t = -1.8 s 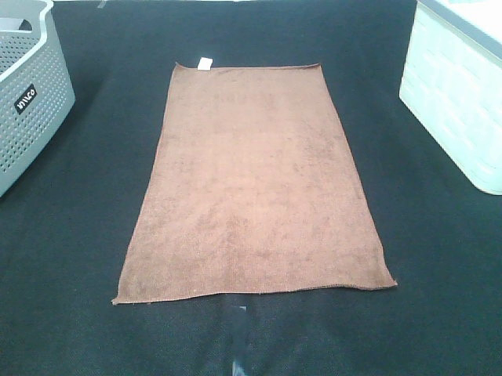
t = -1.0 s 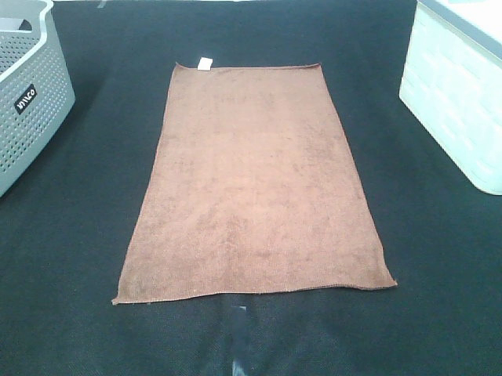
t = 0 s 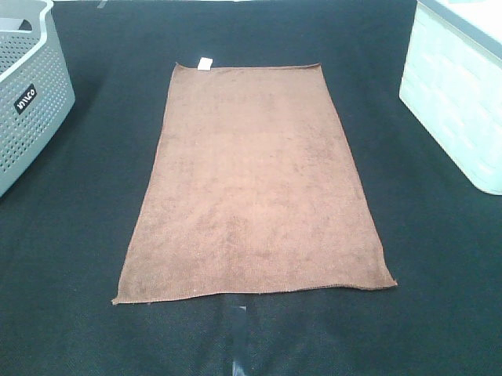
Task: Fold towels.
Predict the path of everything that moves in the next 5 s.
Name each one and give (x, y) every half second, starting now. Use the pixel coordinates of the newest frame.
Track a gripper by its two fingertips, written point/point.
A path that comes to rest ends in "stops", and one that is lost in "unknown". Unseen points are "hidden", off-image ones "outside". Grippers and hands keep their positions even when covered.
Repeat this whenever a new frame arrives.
left gripper: outside outside outside outside outside outside outside (71, 241)/(65, 260) (112, 250)/(91, 273) (153, 259)/(117, 286) (156, 273)/(138, 289)
right gripper: outside outside outside outside outside outside outside (418, 235)/(428, 249) (378, 243)/(404, 260) (338, 250)/(380, 271) (345, 265)/(365, 278)

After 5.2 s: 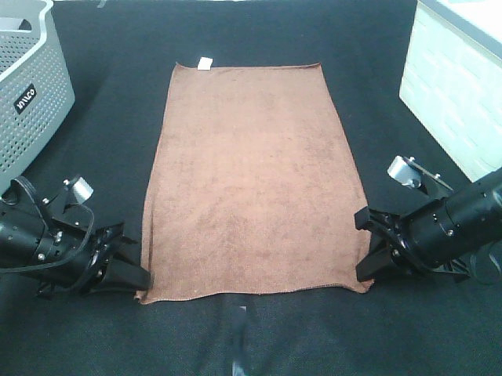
orange-brown towel: (253, 186) (252, 187) (247, 216) (244, 243) (246, 193) (248, 172) (246, 149) (248, 136) (247, 139) stops
left gripper: (149, 280)/(145, 287) (137, 278)/(133, 286) (101, 316)/(97, 325) (75, 355)/(71, 366) (96, 258)/(93, 267) (134, 158)/(131, 164) (150, 88)/(147, 93) (169, 77)/(166, 81) (173, 85)/(169, 89) (187, 88)/(168, 92) (195, 94)/(157, 100)
right gripper: (357, 272)/(362, 280) (367, 265)/(372, 274) (388, 313)/(393, 322) (402, 349)/(407, 362) (391, 244)/(395, 252) (360, 129)/(364, 136) (336, 83)/(340, 89) (328, 70)/(332, 75) (324, 84)/(328, 89) (319, 93)/(339, 98) (318, 100)/(352, 106)

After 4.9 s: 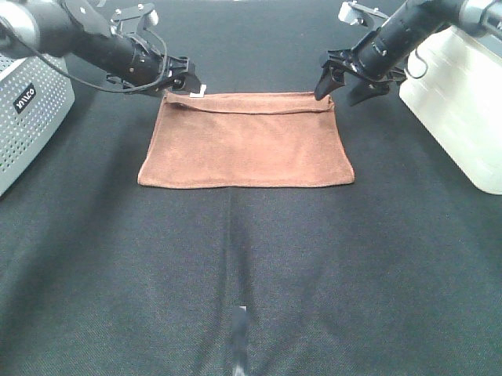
orange-brown towel: (247, 142) (247, 142) (247, 142) (247, 142) (247, 142) (247, 142) (247, 142) (241, 158) (236, 166) (232, 165) (231, 163)
left gripper: (199, 89)/(162, 94) (184, 108)/(141, 116) (154, 127)/(101, 136) (143, 157)/(95, 168) (147, 166)/(110, 175) (153, 170)/(130, 176) (158, 173)/(149, 176) (138, 191)/(131, 193) (124, 187)/(118, 189) (120, 164)/(114, 166) (128, 149)/(121, 151)
right gripper: (317, 99)/(350, 104) (323, 102)/(358, 111) (338, 134)/(378, 144) (342, 156)/(382, 165) (339, 164)/(370, 170) (335, 168)/(355, 172) (332, 172)/(339, 174) (342, 184)/(349, 185) (346, 180)/(353, 181) (343, 160)/(349, 162) (336, 150)/(342, 151)

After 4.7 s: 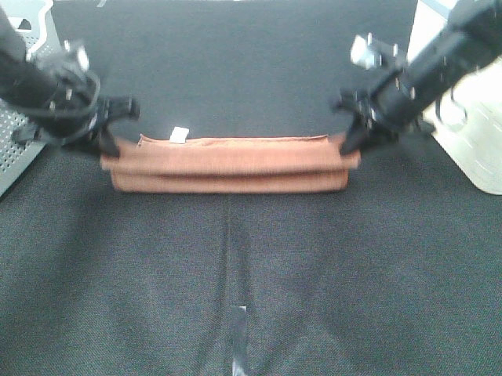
orange-brown towel: (231, 164) (232, 162) (233, 161) (233, 161) (234, 161) (226, 160) (202, 156) (196, 152) (221, 153) (235, 158) (237, 158)
left gripper: (118, 153)/(112, 155) (136, 145)/(128, 148) (152, 141)/(127, 147) (158, 146)/(119, 154) (154, 157)/(131, 160) (143, 154)/(132, 155) (118, 126)/(109, 128) (128, 97)/(120, 100) (202, 97)/(194, 100) (252, 115)/(238, 121) (242, 76)/(200, 93)
right gripper: (341, 151)/(347, 153) (331, 148)/(338, 149) (319, 144)/(344, 148) (310, 142)/(362, 149) (312, 143)/(363, 149) (312, 143)/(364, 150) (310, 143)/(363, 151) (310, 137)/(362, 147) (312, 114)/(366, 123) (310, 107)/(365, 121) (298, 95)/(351, 112)

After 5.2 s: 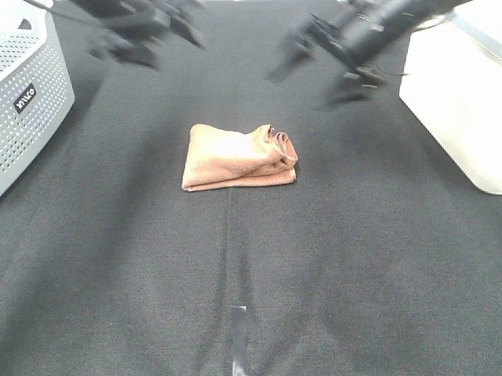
left gripper: (202, 46)/(156, 65) (176, 37)/(131, 59) (169, 41)/(124, 62) (144, 23)/(93, 40) outside outside outside outside outside outside outside
right gripper: (271, 78)/(323, 104) (209, 101)/(250, 134) (238, 129)/(279, 154) (268, 117)/(311, 142) (319, 89)/(376, 106) (378, 63)/(451, 71) (431, 128)/(457, 145) outside outside outside outside

